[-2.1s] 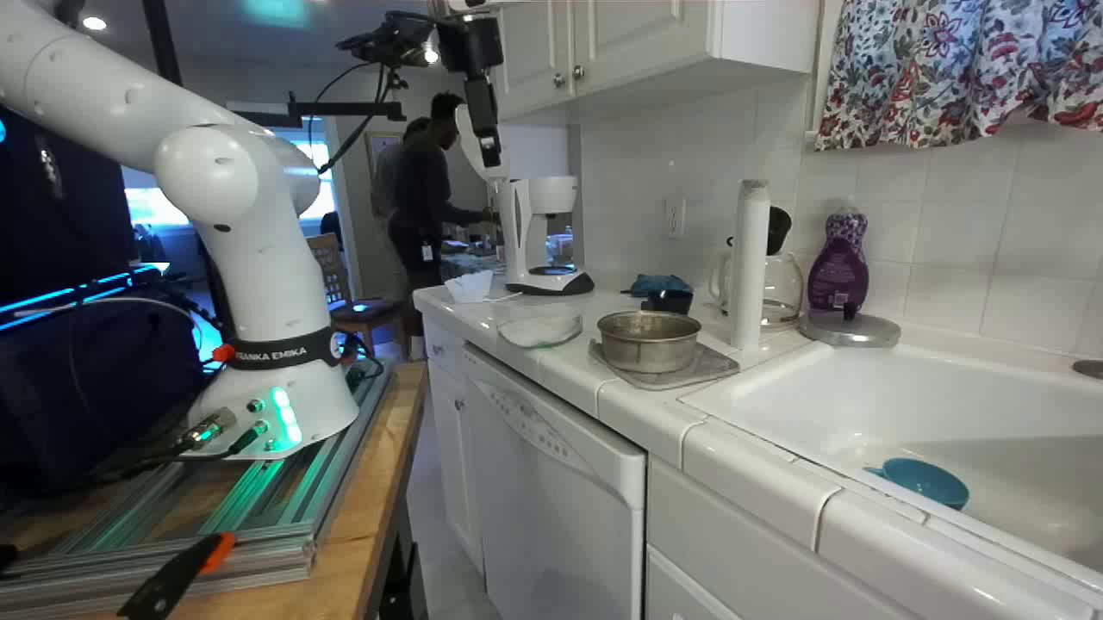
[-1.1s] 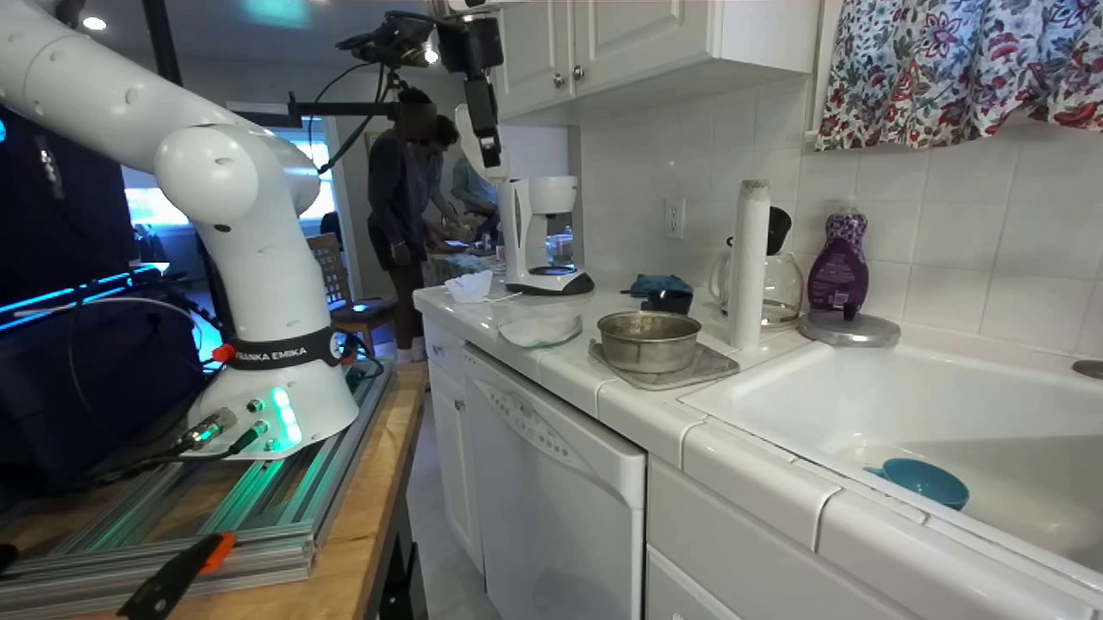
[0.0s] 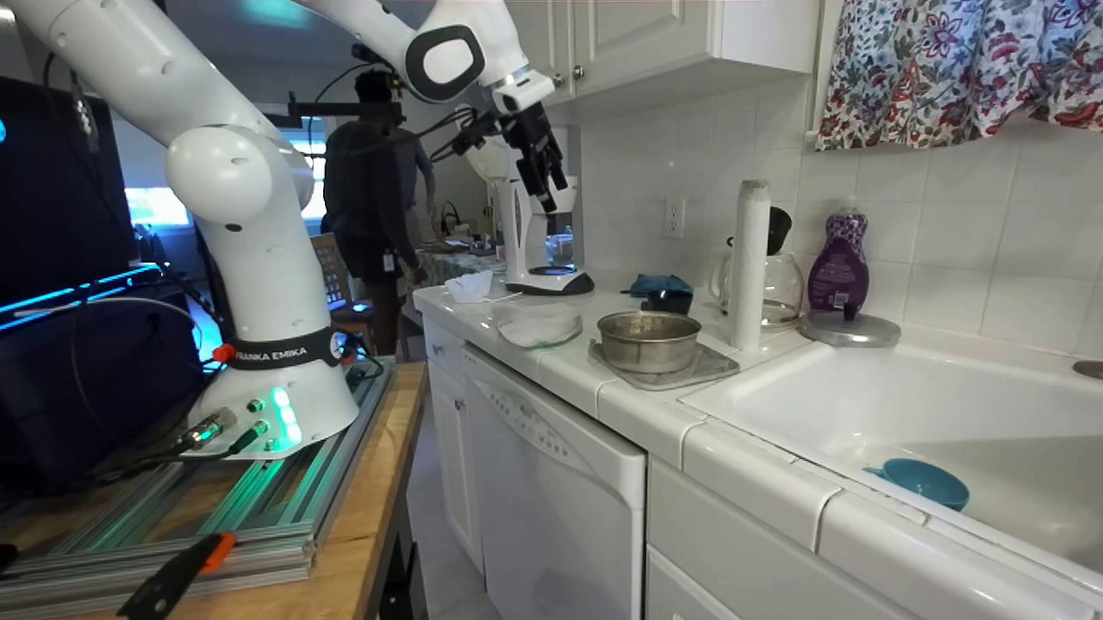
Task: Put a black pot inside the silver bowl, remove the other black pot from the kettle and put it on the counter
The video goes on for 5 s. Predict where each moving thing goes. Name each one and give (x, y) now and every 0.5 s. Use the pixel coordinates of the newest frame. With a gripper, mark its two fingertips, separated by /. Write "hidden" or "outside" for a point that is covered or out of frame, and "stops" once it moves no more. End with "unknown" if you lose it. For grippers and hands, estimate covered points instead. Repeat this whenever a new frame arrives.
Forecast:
gripper: (553, 209)/(564, 188) (554, 217)/(565, 196) (586, 248)/(594, 225) (602, 268)/(607, 245) (606, 274)/(611, 252) (612, 299)/(618, 275) (627, 305)/(630, 280) (626, 303)/(628, 279) (627, 301)/(628, 289) (631, 295)/(631, 293) (617, 289)/(617, 288)

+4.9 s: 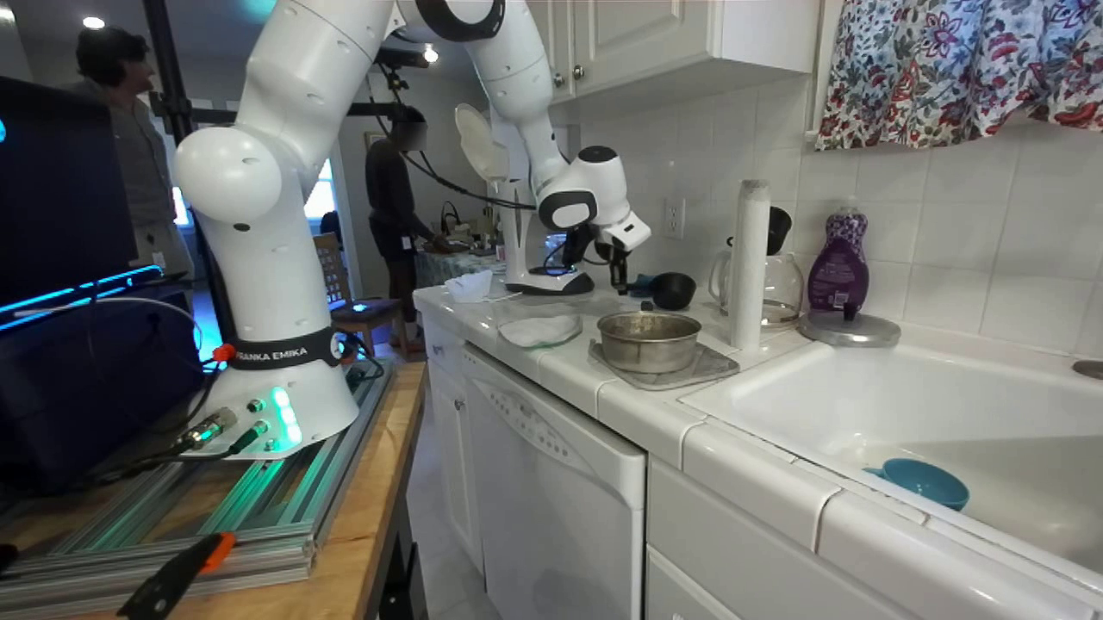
small black pot: (667, 291) (661, 265) (656, 239) (657, 239) (653, 245) (657, 267) (655, 289) (652, 292) (648, 294) (639, 293) (635, 302)
gripper: (624, 293)/(624, 291) (606, 269)/(605, 268) (609, 246)/(609, 245) (611, 248)/(611, 245) (606, 247)/(606, 245) (619, 250)/(620, 248) (625, 267)/(626, 264) (645, 257)/(647, 255) (638, 254)/(640, 251) (630, 250)/(631, 247) (625, 257)/(627, 254)

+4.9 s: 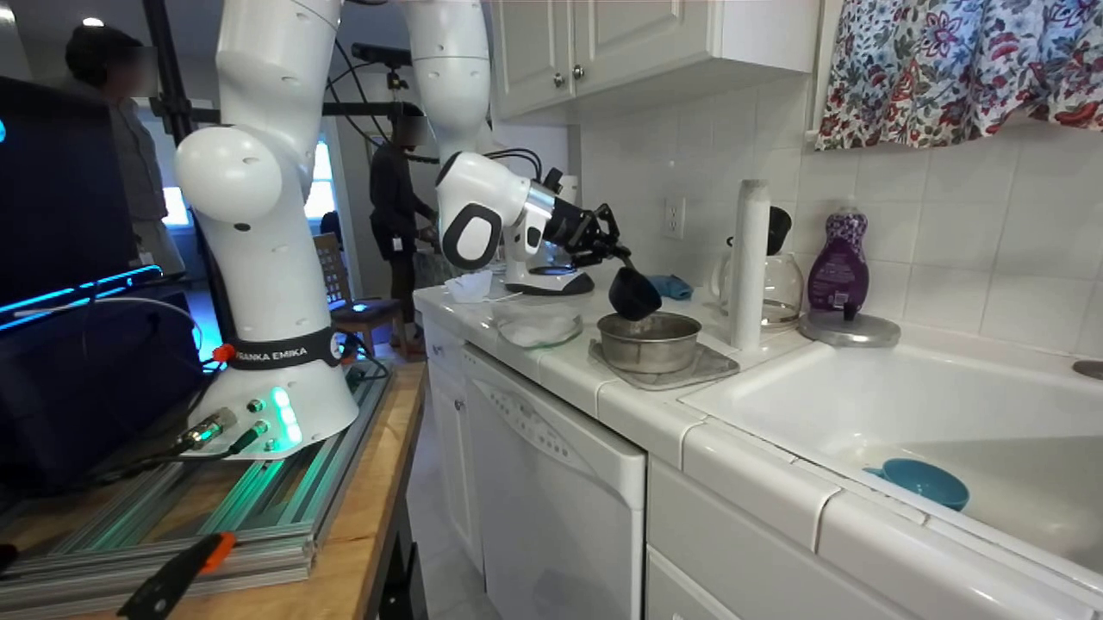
small black pot: (634, 293) (636, 325) stops
gripper: (626, 255)/(627, 253) (605, 293)/(617, 277) (561, 310)/(585, 283) (550, 319)/(575, 298) (533, 300)/(553, 289) (535, 268)/(541, 266) (534, 257)/(531, 263) (533, 257)/(530, 264) (557, 256)/(547, 260) (594, 258)/(595, 255) (618, 253)/(622, 248)

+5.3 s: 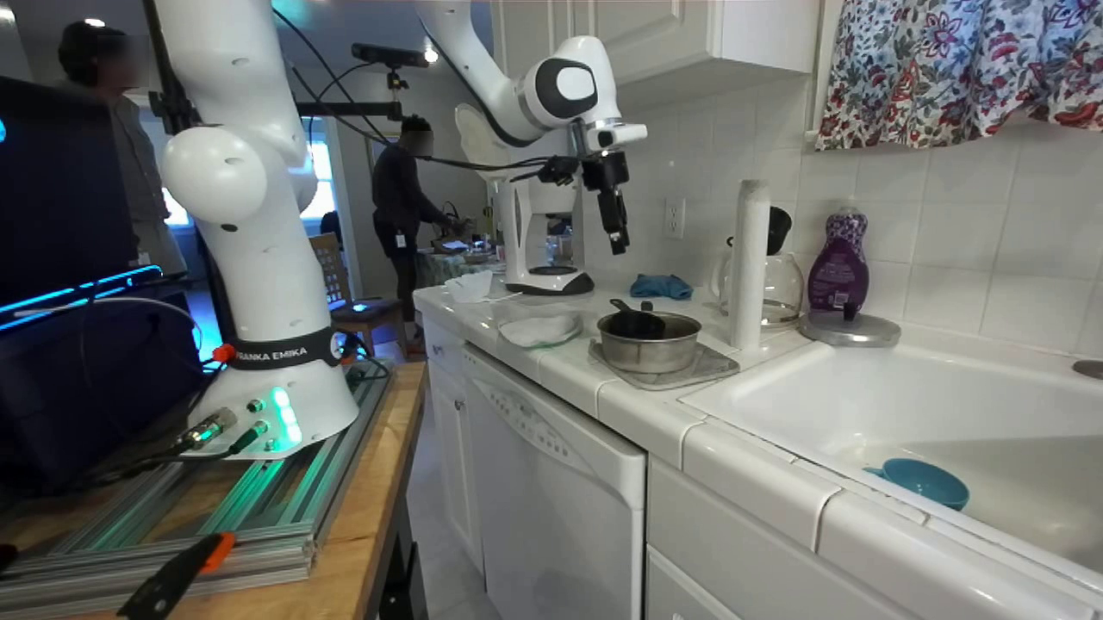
small black pot: (765, 231) (765, 231) (765, 231) (765, 231) (765, 231) (766, 231) (765, 231) (753, 238) (727, 267) (701, 296) (689, 310)
gripper: (622, 253)/(626, 246) (680, 248)/(682, 230) (717, 231)/(711, 214) (715, 247)/(710, 229) (727, 243)/(722, 224) (731, 242)/(727, 222) (739, 239)/(737, 228) (740, 234)/(740, 233) (739, 238)/(738, 229) (718, 248)/(716, 227) (674, 265)/(672, 237)

